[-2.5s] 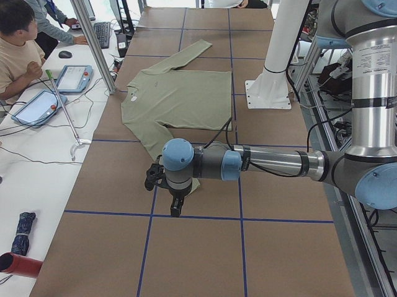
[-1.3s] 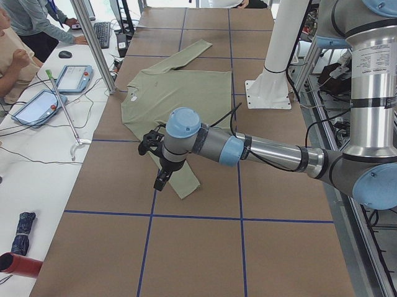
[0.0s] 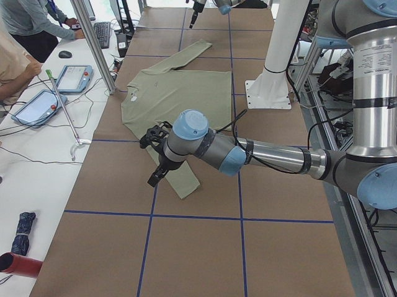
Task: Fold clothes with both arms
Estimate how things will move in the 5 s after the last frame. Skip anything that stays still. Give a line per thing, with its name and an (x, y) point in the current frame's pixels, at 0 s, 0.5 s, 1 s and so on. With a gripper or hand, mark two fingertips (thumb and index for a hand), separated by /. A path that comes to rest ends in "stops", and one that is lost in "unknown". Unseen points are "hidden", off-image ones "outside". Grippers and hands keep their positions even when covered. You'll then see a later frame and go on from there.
hand on the left: (36, 61)/(42, 64) (36, 61)/(42, 64) (37, 61)/(42, 64) (37, 61)/(43, 64) (29, 54)/(36, 58) (17, 45)/(25, 48) (9, 38)/(18, 41) (8, 36)/(16, 39) (10, 37)/(18, 39) (13, 39)/(20, 41) (15, 41)/(23, 43)
hand on the right: (83, 31)/(88, 33) (77, 35)/(82, 38) (73, 37)/(78, 41) stops
robot's right gripper: (191, 31)/(192, 27) (198, 38)/(199, 35) (200, 40)/(201, 36) (201, 43)/(202, 39) (200, 44)/(201, 40) (200, 43)/(201, 40) (201, 42)/(201, 41) (201, 40)/(201, 39) (196, 33)/(196, 33) (183, 29)/(183, 29) (168, 25)/(168, 25)

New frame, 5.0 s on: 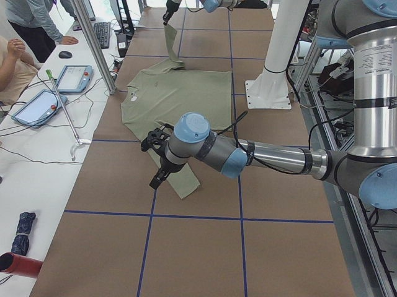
robot's left gripper: (155, 186)/(170, 168) (155, 186)/(170, 169) (155, 187)/(170, 170) (158, 189)/(172, 172) (160, 190)/(174, 172) (157, 187)/(171, 170) (162, 180)/(175, 163) (176, 181)/(187, 165) (183, 190)/(194, 176) (188, 188)/(200, 176) (194, 188)/(204, 177)
robot's right gripper: (167, 25)/(167, 25) (148, 36)/(148, 36) (144, 63)/(145, 63) (149, 80)/(149, 79) (148, 84)/(150, 81) (143, 82)/(151, 74) (152, 60)/(157, 52) (167, 31)/(167, 24) (181, 15)/(178, 11) (183, 12)/(181, 8) (184, 13)/(182, 8)

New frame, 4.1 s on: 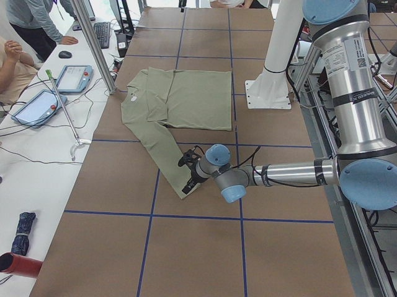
olive green long-sleeve shirt: (172, 108) (172, 108) (172, 108) (172, 108) (173, 107) (173, 106) (173, 104) (174, 102) stops
hand on the right: (73, 38)/(78, 41) (73, 38)/(78, 41) (73, 38)/(78, 41) (73, 38)/(78, 41) (73, 38)/(78, 41) (73, 38)/(78, 41) (73, 38)/(78, 41) (69, 37)/(73, 41) (65, 38)/(66, 43) (59, 44)/(58, 49) (58, 45)/(57, 49)
robot's left gripper: (184, 190)/(195, 177) (189, 188)/(200, 176) (194, 188)/(204, 178) (195, 188)/(201, 182) (196, 184)/(196, 184) (189, 165)/(189, 165) (160, 128)/(160, 128) (143, 83)/(143, 83) (142, 60)/(143, 60) (158, 64)/(158, 64) (166, 62)/(168, 59)

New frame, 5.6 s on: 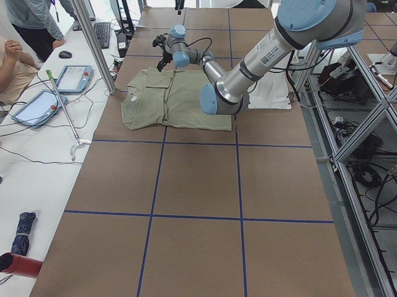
robot's left gripper: (161, 69)/(169, 61) (151, 86)/(161, 78) (147, 105)/(160, 96) stops
robot's right gripper: (181, 14)/(178, 10) (168, 41)/(166, 35) (158, 71)/(157, 62) (162, 87)/(159, 76) (165, 89)/(163, 80) (166, 89)/(164, 82) (167, 89)/(165, 84) (166, 86)/(166, 86) (156, 75)/(156, 75) (152, 69)/(152, 68) (152, 67)/(152, 67)

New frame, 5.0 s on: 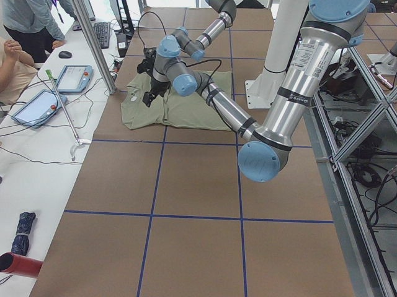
robot's left gripper: (148, 106)/(161, 97) (149, 105)/(161, 95) (160, 110)/(169, 98) (184, 121)/(190, 106) (210, 122)/(209, 109) (228, 123)/(225, 115) (230, 126)/(228, 119) (230, 129)/(228, 122) (229, 131)/(227, 124) (229, 130)/(228, 125) (229, 122)/(229, 122)
robot's right gripper: (152, 67)/(152, 66) (152, 71)/(151, 66) (171, 67)/(170, 59) (202, 62)/(204, 56) (217, 65)/(219, 61) (220, 66)/(222, 63) stops

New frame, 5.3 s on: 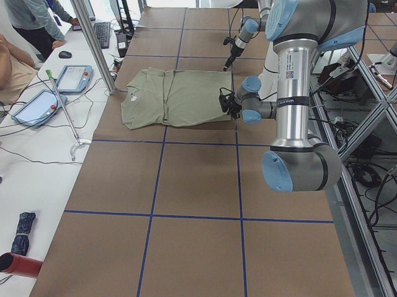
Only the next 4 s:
olive green long-sleeve shirt: (175, 98) (175, 98) (174, 97) (174, 97) (174, 97) (175, 95) (182, 94) (188, 94) (184, 97)
robot's left gripper: (228, 116)/(228, 115) (228, 111)/(228, 111) (228, 110)/(228, 109) (229, 109)/(229, 109) (229, 109)/(229, 108) (230, 106)/(230, 105) (239, 84)/(239, 83) (232, 70)/(232, 70) (199, 85)/(199, 85)
robot's right gripper: (223, 70)/(226, 67) (229, 72)/(231, 69) (228, 74)/(230, 71) (228, 74)/(230, 71) (229, 74)/(230, 73) (229, 71)/(230, 71) (236, 48)/(236, 48) (231, 41)/(232, 41) (204, 44)/(204, 44)

